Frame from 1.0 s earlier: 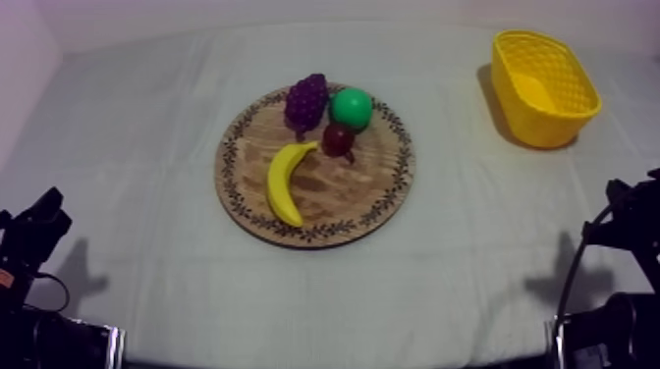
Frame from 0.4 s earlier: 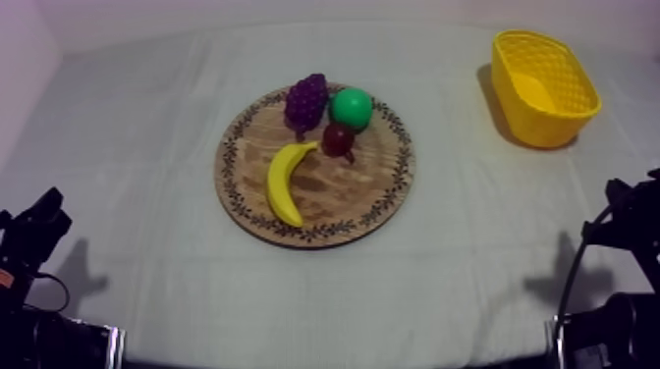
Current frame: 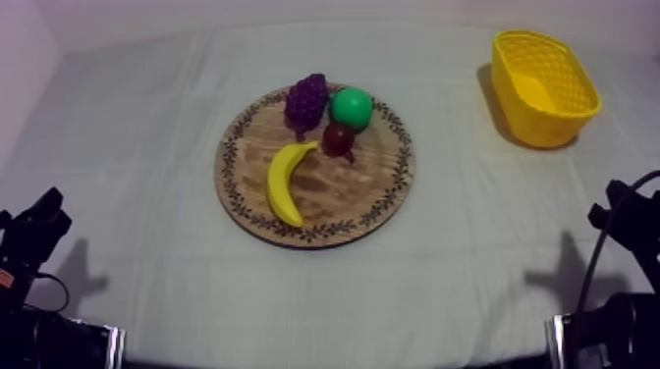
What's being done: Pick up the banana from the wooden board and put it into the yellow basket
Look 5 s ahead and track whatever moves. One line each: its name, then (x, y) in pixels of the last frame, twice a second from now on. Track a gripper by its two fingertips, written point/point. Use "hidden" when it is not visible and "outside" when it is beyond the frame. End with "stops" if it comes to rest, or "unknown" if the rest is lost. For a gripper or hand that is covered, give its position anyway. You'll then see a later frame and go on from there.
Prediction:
robot's right gripper: (612, 186)/(613, 186) (603, 156)/(606, 155) (501, 58)/(509, 58) (336, 36)/(351, 36) (282, 111)/(299, 109) (265, 165)/(330, 148) (261, 169)/(339, 149) (252, 183)/(321, 161) (250, 195)/(312, 173) (263, 196)/(299, 182) (269, 184)/(291, 175)

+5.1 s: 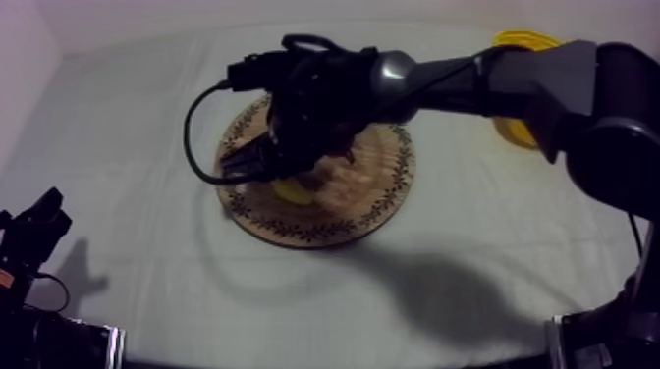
yellow banana: (283, 172) (335, 103) (437, 34) (533, 39) (549, 71) (538, 84) hidden hidden hidden hidden hidden
robot's right gripper: (264, 175)/(287, 167) (301, 106)/(327, 101) (420, 25)/(442, 28) (523, 34)/(541, 40) (534, 68)/(551, 74) (522, 75)/(539, 81) (515, 70)/(540, 79) (563, 60)/(569, 62) (622, 75)/(622, 76) (599, 145)/(600, 145) (588, 187)/(588, 187)

